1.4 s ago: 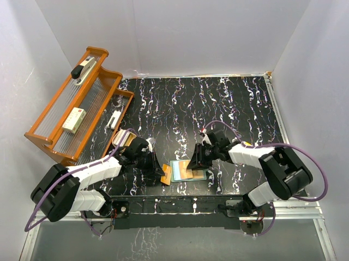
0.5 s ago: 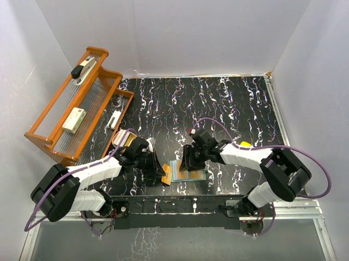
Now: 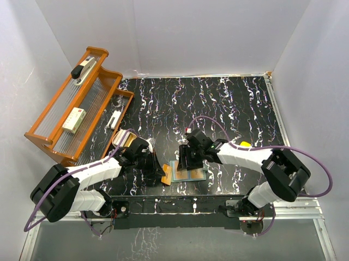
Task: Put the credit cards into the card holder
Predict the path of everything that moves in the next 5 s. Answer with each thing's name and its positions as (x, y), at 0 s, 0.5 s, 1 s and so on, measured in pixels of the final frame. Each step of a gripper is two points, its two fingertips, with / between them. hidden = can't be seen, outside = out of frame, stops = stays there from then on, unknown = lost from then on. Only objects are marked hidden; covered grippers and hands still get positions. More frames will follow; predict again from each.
light blue-green card holder: (188, 171) (188, 171) (188, 171) (188, 171) (188, 171) (188, 171) (189, 170) (192, 169) (194, 169) stops
robot's right gripper: (178, 169)/(187, 169) (174, 163)/(186, 162) (171, 169)/(185, 166) (171, 168)/(185, 165) (173, 170)/(187, 168) (174, 170)/(186, 168) (175, 169)/(187, 167) (180, 166)/(192, 164) (184, 165)/(196, 163) (191, 162)/(202, 160) (200, 160)/(210, 159)

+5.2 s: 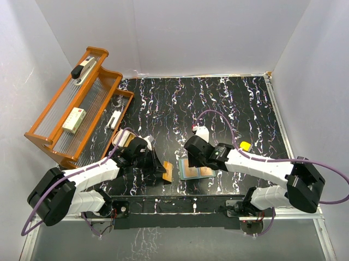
orange credit card: (167, 172) (171, 172) (174, 172) stops
robot's left gripper: (166, 171)/(166, 171) (172, 170)/(172, 170) (173, 172)/(174, 172) stops
robot's right gripper: (191, 161)/(199, 160) (192, 162)/(195, 161) (196, 164)/(198, 164) stops

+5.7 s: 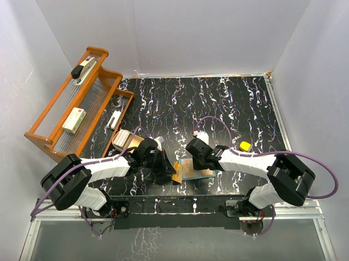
light blue-green card holder: (197, 169) (197, 169) (197, 169) (197, 169) (197, 169) (197, 169) (194, 169) (184, 171) stops
robot's right gripper: (195, 165)/(197, 165) (195, 165)/(197, 165) (195, 165)/(197, 165) (195, 165)/(199, 165) (202, 156)/(214, 155) (209, 163)/(219, 162) (205, 163)/(209, 163) (195, 168)/(198, 168) (202, 165)/(207, 165) (194, 165)/(198, 165) (197, 168)/(201, 168)

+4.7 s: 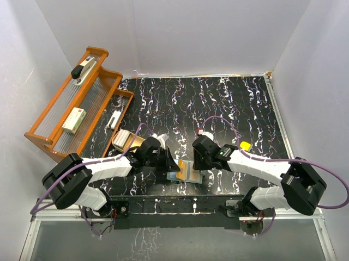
orange credit card: (182, 170) (182, 170) (183, 171) (183, 170) (184, 170) (184, 170) (185, 169) (185, 170) (186, 170) (188, 170) (190, 170)
robot's left gripper: (180, 170)/(180, 170) (180, 170)/(181, 170) (180, 171)/(181, 171) (181, 170)/(182, 170) (182, 169)/(182, 169) (181, 169)/(181, 169) (182, 169)/(182, 169) (180, 169)/(185, 167) (178, 169)/(185, 167) (182, 169)/(187, 168) (185, 171)/(190, 170)
robot's right gripper: (194, 167)/(198, 167) (198, 169)/(202, 169) (198, 169)/(201, 168) (198, 169)/(201, 168) (198, 168)/(201, 168) (198, 169)/(201, 168) (198, 168)/(201, 168) (197, 168)/(205, 168) (198, 168)/(206, 169) (199, 171)/(204, 171) (198, 169)/(202, 169)

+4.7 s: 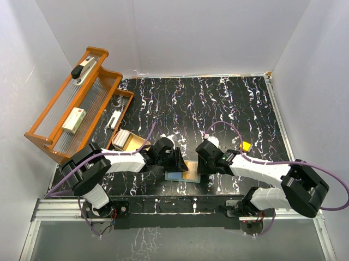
robot's left gripper: (184, 170)/(188, 170) (185, 171)/(191, 170) (174, 162)/(183, 161) (141, 147)/(152, 146) (130, 143)/(142, 143) (129, 144)/(141, 144) (129, 146)/(141, 147) (128, 146)/(139, 146) (129, 141)/(140, 145) (120, 137)/(132, 143) (116, 137)/(131, 143)
robot's right gripper: (198, 170)/(203, 170) (198, 169)/(203, 169) (194, 165)/(206, 165) (185, 164)/(204, 165) (186, 166)/(205, 166) (186, 166)/(205, 165) (184, 167)/(204, 166) (186, 167)/(202, 166) (184, 164)/(203, 163) (185, 155)/(206, 155) (187, 153)/(207, 153)

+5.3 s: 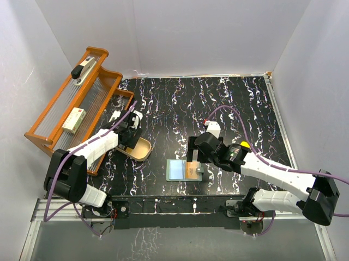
robot's left gripper: (116, 137)/(130, 144) (117, 137)/(131, 143) (116, 136)/(127, 142) (117, 135)/(125, 139) (117, 136)/(123, 139) (119, 136)/(123, 138) (113, 134)/(124, 140) (114, 135)/(123, 139) (115, 133)/(125, 138) (110, 133)/(124, 139) (110, 133)/(125, 140)

